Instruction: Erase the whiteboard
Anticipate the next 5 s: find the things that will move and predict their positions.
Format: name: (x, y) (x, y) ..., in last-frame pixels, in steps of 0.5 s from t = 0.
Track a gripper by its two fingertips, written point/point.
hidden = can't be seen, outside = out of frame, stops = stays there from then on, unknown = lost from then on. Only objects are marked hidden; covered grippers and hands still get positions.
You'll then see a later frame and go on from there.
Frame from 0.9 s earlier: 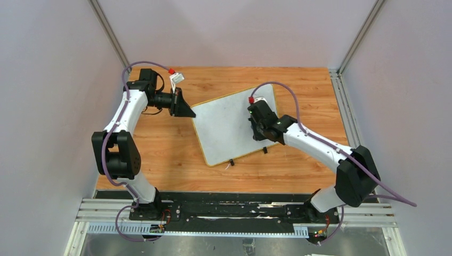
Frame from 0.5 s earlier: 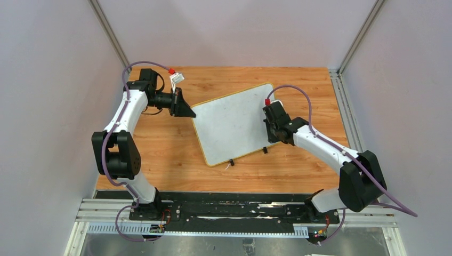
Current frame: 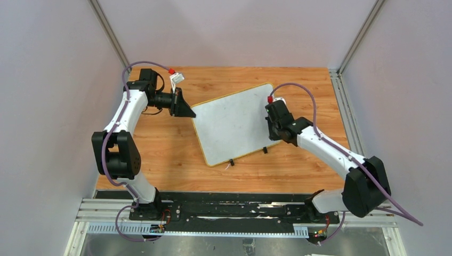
blue eraser: hidden hidden (321, 138) (318, 146) (314, 149) stops
left gripper: (196, 116)/(194, 117) (196, 116)/(194, 117) (196, 116)/(194, 117) (196, 116)/(194, 117) (196, 115)/(194, 117) (196, 115)/(195, 116) (196, 115)/(195, 116) (196, 114)/(195, 116) (197, 113)/(196, 114) (196, 110)/(193, 111) (179, 92)/(176, 97)
right gripper: (270, 133)/(276, 135) (298, 122)/(306, 124) (317, 137)/(325, 139) (315, 144)/(322, 146) (312, 146)/(319, 149) (312, 146)/(319, 149) (312, 146)/(320, 149) (312, 143)/(322, 146) (312, 143)/(322, 145) (314, 138)/(322, 142) (315, 136)/(323, 139)

